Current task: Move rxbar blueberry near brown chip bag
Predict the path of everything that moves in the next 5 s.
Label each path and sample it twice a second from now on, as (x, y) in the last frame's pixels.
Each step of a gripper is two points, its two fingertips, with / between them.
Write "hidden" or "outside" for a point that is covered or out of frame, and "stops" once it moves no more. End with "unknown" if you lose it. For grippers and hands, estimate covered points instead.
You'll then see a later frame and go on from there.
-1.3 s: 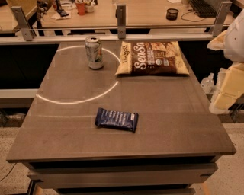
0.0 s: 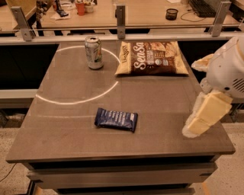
robot gripper: (186, 134)/(192, 66) (167, 145)/(179, 80) (151, 147)/(164, 84) (138, 149)/(151, 87) (132, 149)/(144, 89) (126, 149)/(135, 90) (119, 148)/(127, 91) (116, 148)/(125, 94) (114, 145)/(122, 99) (113, 141)/(120, 100) (112, 134)/(117, 104)

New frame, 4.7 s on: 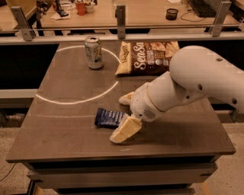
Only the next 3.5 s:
blue rxbar blueberry bar: (117, 120) (117, 120) (117, 120) (127, 112) (137, 102) (144, 93) (147, 88) (149, 83)
robot gripper: (112, 140)/(119, 101) (112, 132)/(117, 105) (112, 126)/(115, 109) (121, 118)/(125, 102) (131, 108)/(137, 91) (137, 99)/(145, 83) (140, 94)/(148, 79) (143, 88)/(151, 75)

